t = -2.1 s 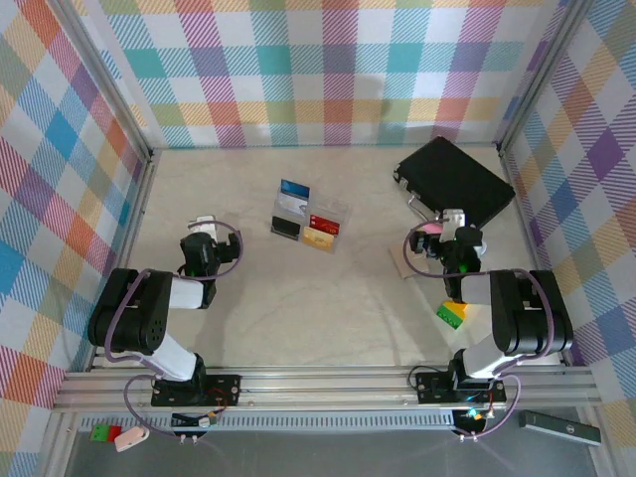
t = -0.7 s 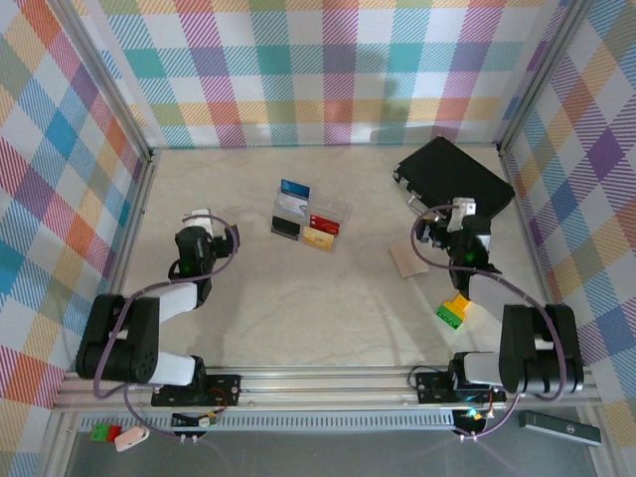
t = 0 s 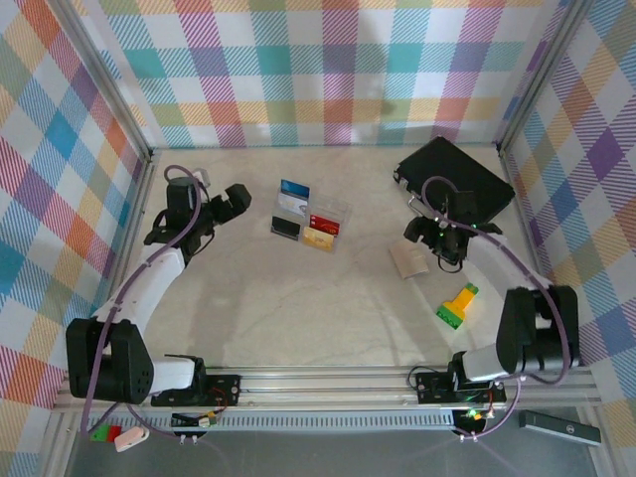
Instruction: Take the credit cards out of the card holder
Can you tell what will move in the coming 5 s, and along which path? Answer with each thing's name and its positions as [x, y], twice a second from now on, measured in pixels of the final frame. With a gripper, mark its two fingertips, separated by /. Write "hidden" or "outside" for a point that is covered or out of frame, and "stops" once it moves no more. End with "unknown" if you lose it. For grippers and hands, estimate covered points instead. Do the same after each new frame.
beige card holder wallet: [408, 258] [390, 268] [371, 278] [355, 286] [350, 288] [347, 285] [340, 277] hidden [335, 288] stops
robot's left gripper: [216, 201]/[249, 201] [239, 225]/[269, 225] [269, 243]/[297, 244] [323, 281]/[341, 282] [336, 283]/[350, 282] [341, 280]/[345, 280] [330, 262]/[332, 264] [330, 266]/[332, 268] [336, 278]/[352, 296] [293, 273]/[326, 286] [264, 272]/[299, 277]
robot's right gripper: [417, 229]/[444, 243] [402, 245]/[425, 253] [362, 265]/[383, 272] [369, 276]/[381, 280] [362, 283]/[369, 285] [362, 281]/[369, 283] [383, 249]/[394, 253] [409, 238]/[421, 244] [409, 243]/[422, 250] [364, 261]/[382, 264] [345, 255]/[370, 257]

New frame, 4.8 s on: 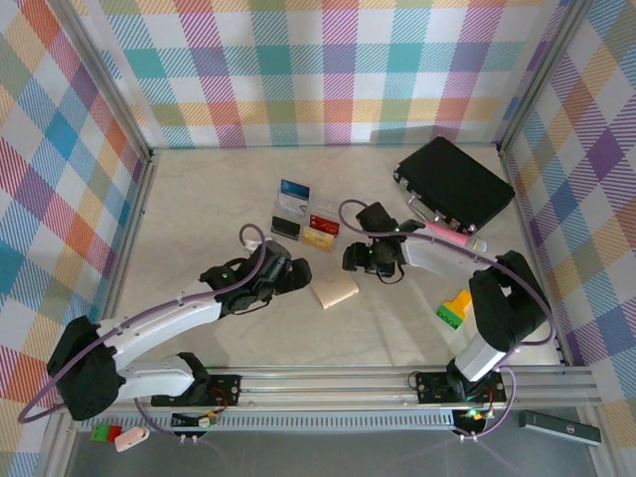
robot's left gripper: [270, 274]/[305, 280] [262, 279]/[296, 283] [270, 284]/[304, 287] [299, 291]/[318, 293] [311, 297]/[322, 298] [318, 297]/[328, 297] [326, 292]/[327, 292] [327, 289]/[327, 289] [326, 289]/[326, 289] [325, 290]/[325, 290] [321, 290]/[325, 290]
robot's right gripper: [352, 259]/[374, 261] [342, 258]/[367, 258] [356, 287]/[380, 287] [345, 280]/[362, 280] [347, 280]/[358, 281] [348, 282]/[358, 283] [349, 273]/[361, 274] [338, 277]/[351, 278] [345, 273]/[353, 273] [357, 273]/[364, 274] [355, 274]/[357, 274]

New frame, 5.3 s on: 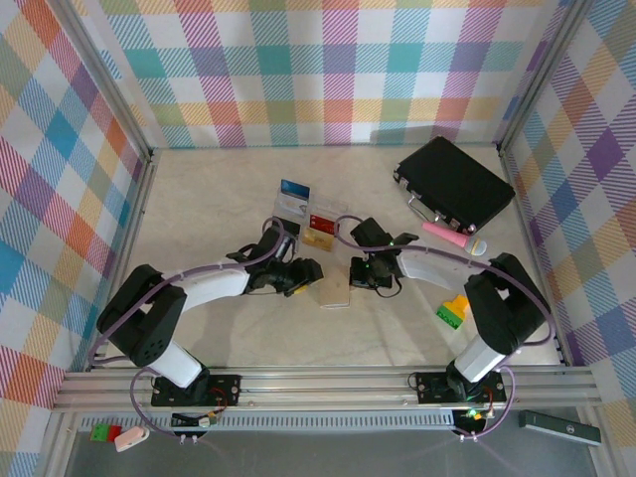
beige card holder wallet: [334, 286] [332, 288] [327, 289] [313, 291] [313, 292] [319, 291] [323, 292] [331, 291] stops
robot's left gripper: [307, 282]/[322, 282] [280, 262]/[305, 257] [268, 261]/[293, 256] [268, 266]/[291, 262] [267, 268]/[289, 264] [273, 270]/[291, 267] [301, 280]/[310, 279] [340, 284]/[345, 285] [347, 291]/[347, 291] [347, 291]/[347, 291] [324, 274]/[332, 273]
robot's right gripper: [360, 275]/[360, 275] [357, 272]/[358, 272] [344, 265]/[345, 265] [335, 262]/[336, 262] [335, 259]/[336, 259] [327, 254]/[329, 255] [353, 262]/[354, 263] [372, 273]/[376, 274] [371, 262]/[378, 264] [361, 274]/[362, 274] [361, 280]/[362, 280]

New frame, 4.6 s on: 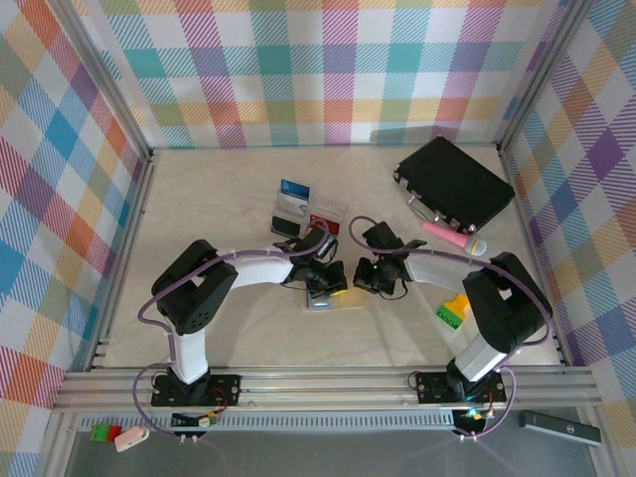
robot's left gripper: [345, 290]/[345, 290] [314, 272]/[325, 271] [307, 284]/[319, 284] [313, 285]/[323, 285] [327, 287]/[337, 288] [344, 287]/[353, 287] [345, 282]/[358, 281] [350, 283]/[358, 282] [350, 284]/[352, 284] [320, 272]/[328, 271] [307, 283]/[318, 283]
robot's right gripper: [361, 278]/[362, 278] [361, 280]/[362, 280] [361, 280]/[362, 280] [361, 280]/[362, 280] [361, 279]/[362, 280] [368, 267]/[369, 268] [375, 269]/[377, 270] [368, 273]/[370, 274] [360, 284]/[361, 284] stops

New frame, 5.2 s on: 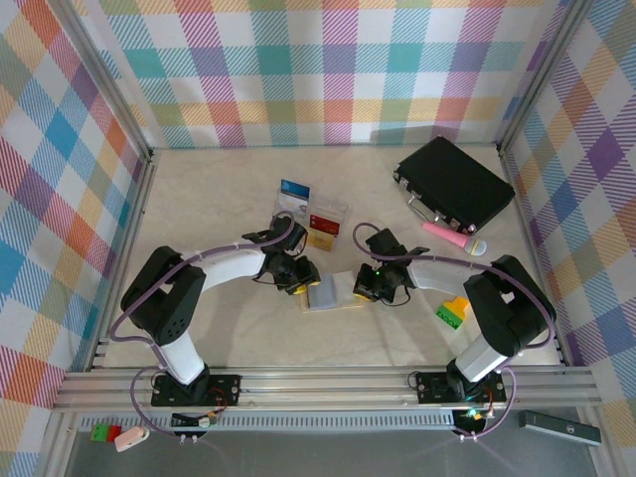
robot's left gripper: [308, 287]/[318, 286] [314, 287]/[322, 287] [318, 288]/[323, 288] [318, 289]/[322, 289] [314, 284]/[320, 284] [321, 283]/[326, 283] [323, 288]/[329, 287] [331, 285]/[336, 285] [338, 285]/[346, 284] [354, 281]/[365, 280] [338, 269]/[351, 268]
robot's right gripper: [359, 286]/[360, 287] [359, 286]/[360, 287] [356, 278]/[358, 279] [336, 284]/[346, 285] [342, 287]/[346, 288] [342, 287]/[346, 288] [343, 287]/[346, 287] [344, 285]/[347, 286] [358, 275]/[364, 277] [382, 271]/[389, 274] [367, 269]/[373, 271]

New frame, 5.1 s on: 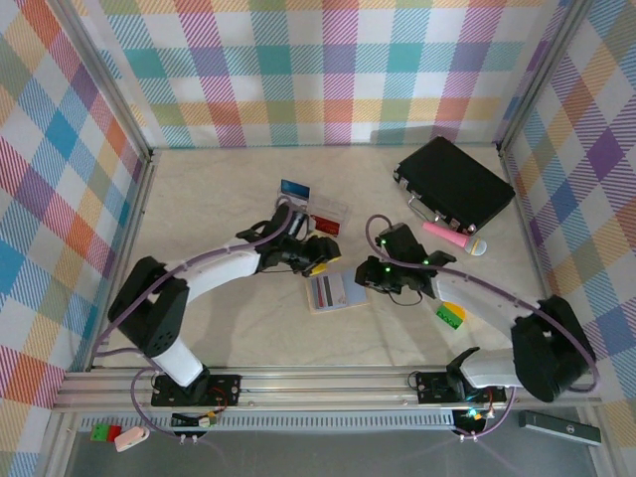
robot's left gripper: [327, 263]/[340, 262] [319, 283]/[327, 282] [322, 288]/[324, 288] [322, 289]/[323, 289] [322, 289]/[323, 289] [320, 288]/[324, 288] [324, 285]/[327, 285] [329, 288]/[329, 288] stops
robot's right gripper: [359, 271]/[365, 272] [346, 275]/[349, 276] [345, 273]/[349, 274] [344, 276]/[347, 277] [344, 277]/[345, 277] [351, 276]/[352, 276] stops

